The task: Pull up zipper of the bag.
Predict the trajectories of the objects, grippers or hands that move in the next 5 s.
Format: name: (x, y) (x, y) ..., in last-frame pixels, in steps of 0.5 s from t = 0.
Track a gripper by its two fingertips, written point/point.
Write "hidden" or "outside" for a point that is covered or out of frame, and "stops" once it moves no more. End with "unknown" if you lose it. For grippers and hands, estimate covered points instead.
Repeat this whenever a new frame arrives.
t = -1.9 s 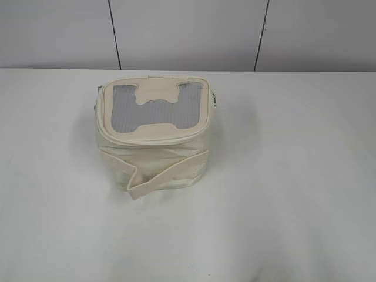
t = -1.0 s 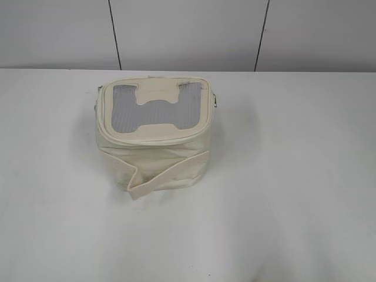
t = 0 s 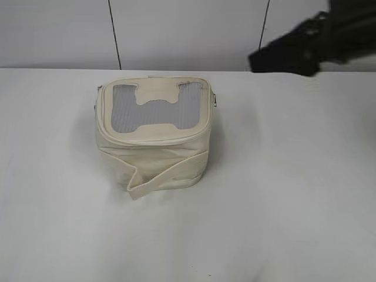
metal ring zipper pull: (97, 100) (97, 100) (97, 100) (97, 99) (98, 99) (98, 98) (100, 98) (100, 96) (98, 93) (87, 105) (88, 140)
robot's left gripper: outside outside outside (7, 62)/(17, 63) (42, 79)/(53, 80) (86, 110)/(99, 120) (89, 102)/(103, 112) (95, 98)/(106, 106) (103, 100)/(103, 100) (78, 115)/(79, 115) (77, 154)/(77, 154)
robot's right gripper: (255, 63)/(269, 54) (145, 62)/(155, 56) (137, 88)/(145, 83) (142, 86)/(143, 85) stops

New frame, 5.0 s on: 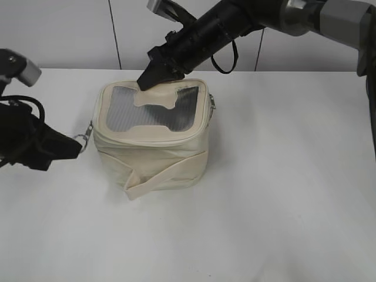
metal ring zipper pull: (83, 139) (148, 160) (150, 157) (156, 158) (155, 159) (156, 158) (157, 155) (160, 156) (161, 156) (164, 155) (157, 152)
metal ring zipper pull: (212, 104) (213, 104) (213, 103) (213, 104) (213, 104) hidden hidden (213, 110) (213, 112) (218, 136) (183, 151)
robot's left gripper: (75, 149)/(76, 150) (157, 179)/(158, 180) (139, 153)/(151, 165) (122, 55)/(135, 60) (177, 67)/(185, 75) (177, 87)/(178, 88) (177, 87)/(178, 88) (180, 88)/(180, 89) (180, 88)/(181, 89) (181, 87)/(182, 88) (182, 86)/(183, 86)
robot's right gripper: (142, 85)/(143, 85) (143, 85)/(145, 85) (176, 57)/(187, 60) (243, 79)/(253, 82) (240, 118)/(255, 118) (228, 134)/(243, 132) (203, 122)/(219, 117) (200, 115)/(213, 112) (205, 117)/(206, 117) (226, 150)/(226, 150) (167, 176)/(167, 176)

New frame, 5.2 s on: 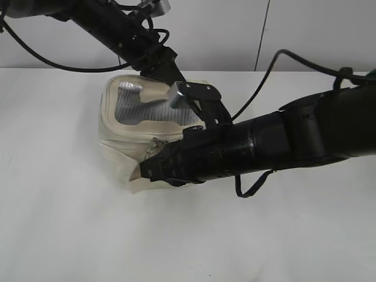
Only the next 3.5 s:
robot's left gripper: (181, 85)/(182, 86) (172, 61)/(180, 61) (92, 41)/(104, 42) outside stops
robot's right gripper: (140, 176)/(140, 175) (165, 189)/(189, 185) (321, 205)/(351, 188) outside stops

